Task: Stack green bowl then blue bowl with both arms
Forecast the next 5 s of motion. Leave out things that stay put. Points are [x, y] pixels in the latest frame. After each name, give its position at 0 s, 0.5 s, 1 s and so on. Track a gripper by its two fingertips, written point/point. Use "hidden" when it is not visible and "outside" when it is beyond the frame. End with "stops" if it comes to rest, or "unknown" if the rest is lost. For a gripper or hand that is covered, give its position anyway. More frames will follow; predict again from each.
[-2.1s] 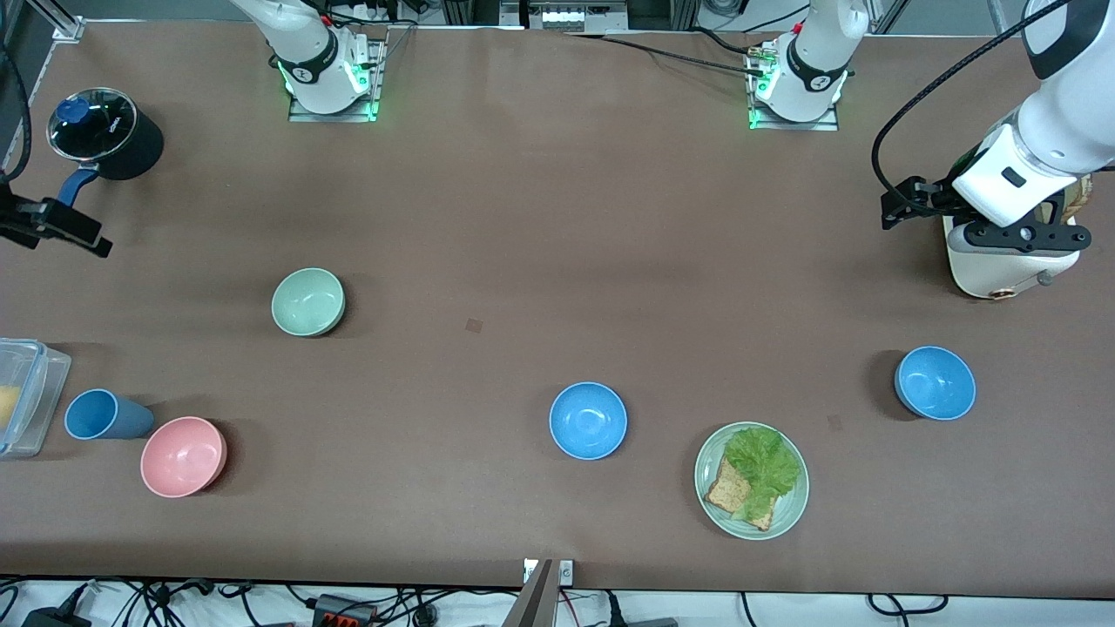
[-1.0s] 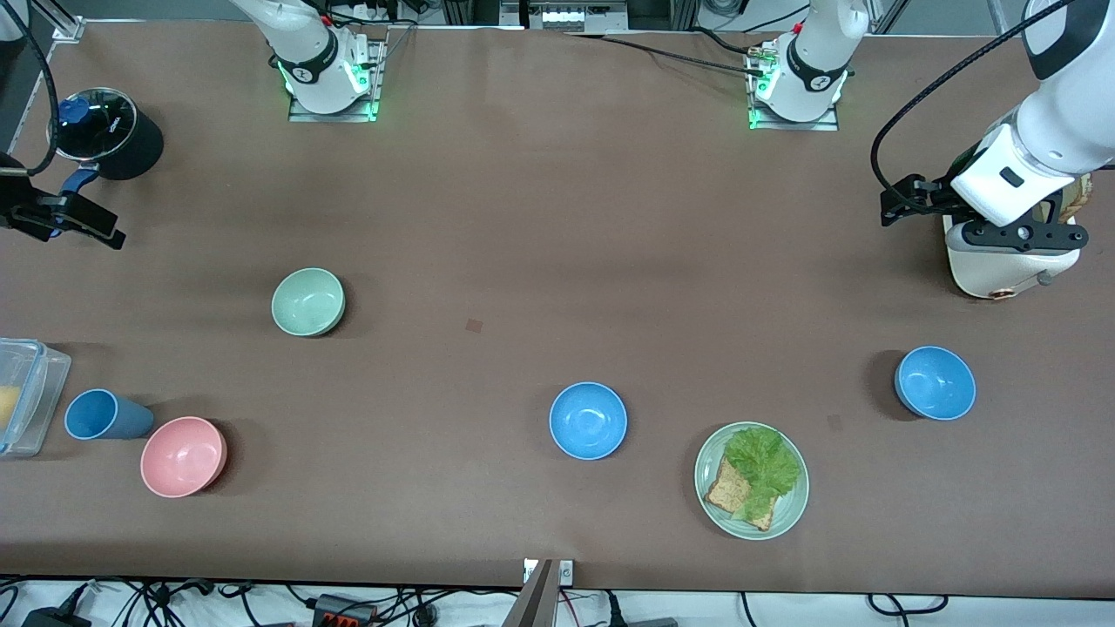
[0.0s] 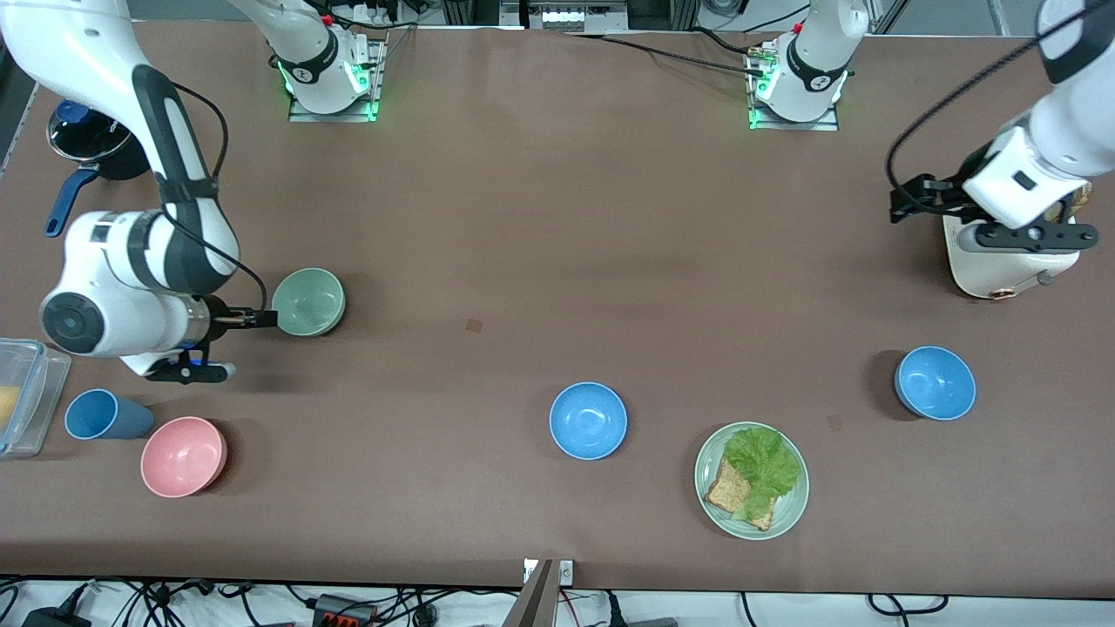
green bowl: [308, 301] [308, 301] [309, 301] [380, 293] [450, 284] [517, 277] [565, 276] [577, 275] stops
blue bowl: [936, 383] [936, 383] [936, 383] [936, 383] [936, 383] [936, 383] [936, 383] [925, 381] [906, 351] [853, 303] [760, 284]
robot's left gripper: [893, 217]/[957, 219] [951, 250]/[1011, 253] [960, 327]/[1014, 333] [959, 359]/[1010, 364] [947, 373]/[997, 379] [942, 375]/[992, 381] [943, 377]/[985, 381] [948, 382]/[960, 383] [941, 365]/[943, 366] [886, 322]/[888, 323] [753, 272]/[755, 272]
robot's right gripper: [221, 315]/[270, 317] [247, 307]/[286, 308] [270, 300]/[282, 300] [303, 305]/[305, 305] [399, 297]/[401, 297] [487, 274]/[489, 274] [539, 269]/[541, 269] [527, 275]/[555, 277] [405, 295]/[460, 305] [286, 323]/[342, 338] [175, 332]/[228, 348]

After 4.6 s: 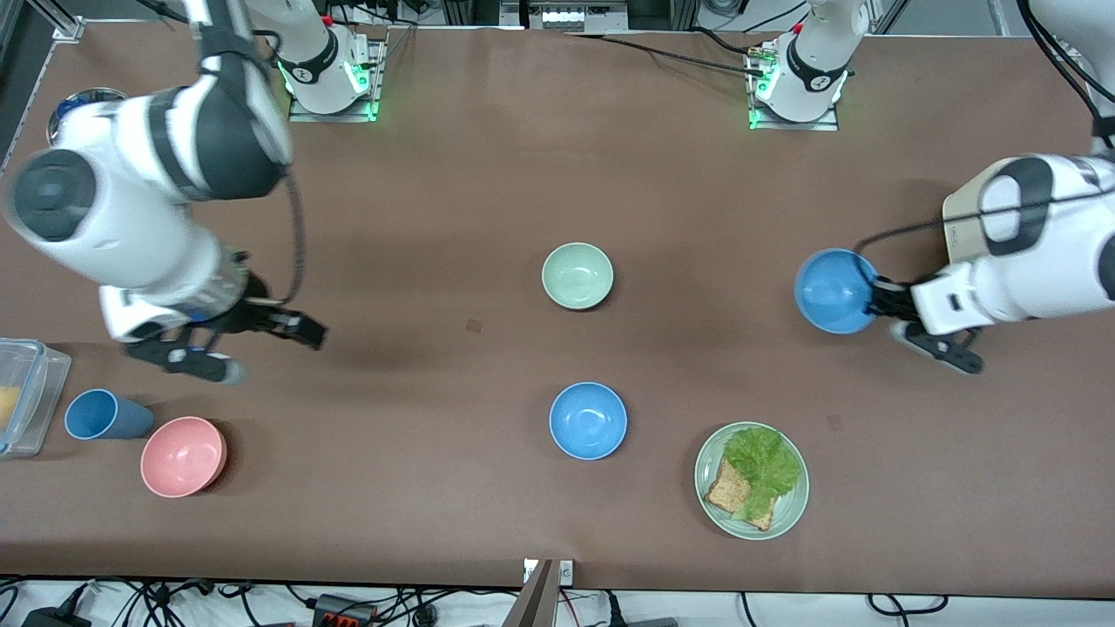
blue bowl: [838, 291] [736, 282] [635, 273] [578, 267] stops
robot's left gripper: [863, 309]/[865, 310] [725, 269]/[728, 269] [618, 260]/[620, 259] [610, 262]/[613, 262] [604, 262]/[606, 261] [606, 266]/[609, 266] [609, 278]/[632, 274] [624, 290]/[652, 283] [631, 294]/[677, 286] [651, 305]/[699, 304] [713, 301]/[762, 312]
robot's right gripper: [257, 326]/[313, 343] [144, 330]/[197, 345] [44, 293]/[109, 301] [38, 265]/[105, 272] [56, 243]/[122, 249] [54, 235]/[121, 240] [56, 233]/[123, 237] stops

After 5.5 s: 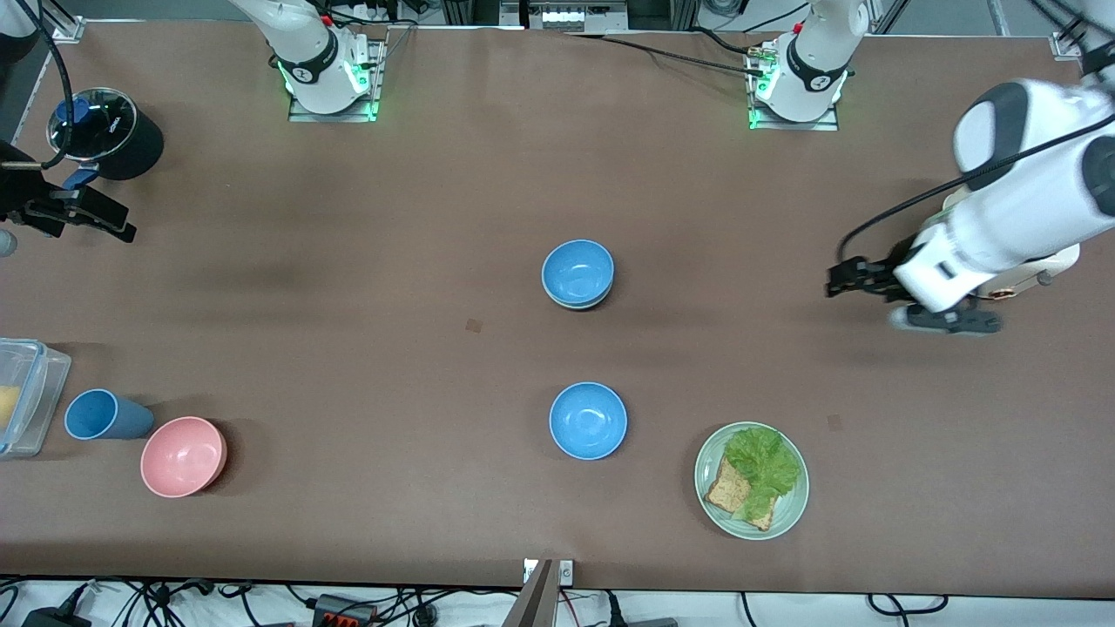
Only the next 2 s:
robot's left gripper: [832, 291]/[886, 296] [907, 241]/[966, 240] [886, 211]/[949, 213] stops

